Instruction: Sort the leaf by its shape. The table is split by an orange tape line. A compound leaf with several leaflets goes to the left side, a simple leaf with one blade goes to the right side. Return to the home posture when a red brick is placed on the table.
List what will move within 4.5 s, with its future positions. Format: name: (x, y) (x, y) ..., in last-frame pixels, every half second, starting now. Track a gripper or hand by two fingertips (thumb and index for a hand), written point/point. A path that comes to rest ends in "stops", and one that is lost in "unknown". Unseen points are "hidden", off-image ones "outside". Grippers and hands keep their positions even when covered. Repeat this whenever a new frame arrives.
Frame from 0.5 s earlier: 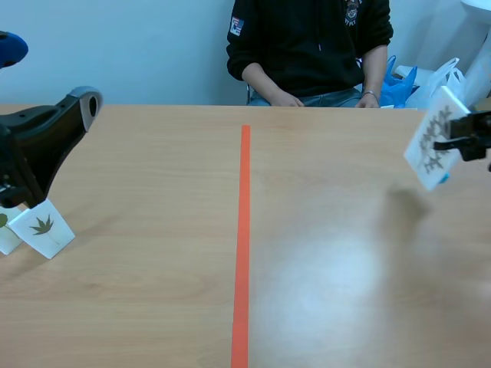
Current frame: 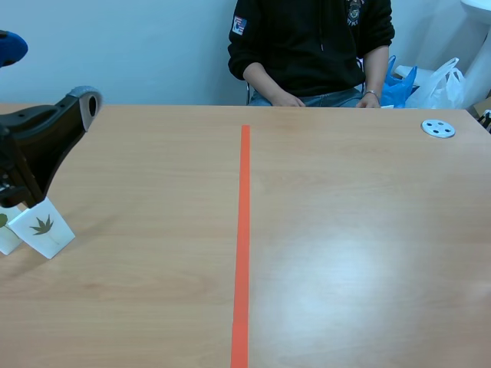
red and green brick flower: hidden hidden hidden hidden hidden hidden (281, 134) (260, 167) (240, 200) (240, 200)
hand on the left: (304, 105)/(298, 110) (304, 105)/(298, 110) (304, 105)/(298, 110) (312, 108)/(306, 113) (319, 112)/(313, 117) outside (279, 145)/(269, 163) (279, 152)/(242, 165) (278, 158)/(216, 166) outside
robot's right gripper: outside outside outside outside outside outside (489, 37)/outside (488, 40)/outside stops

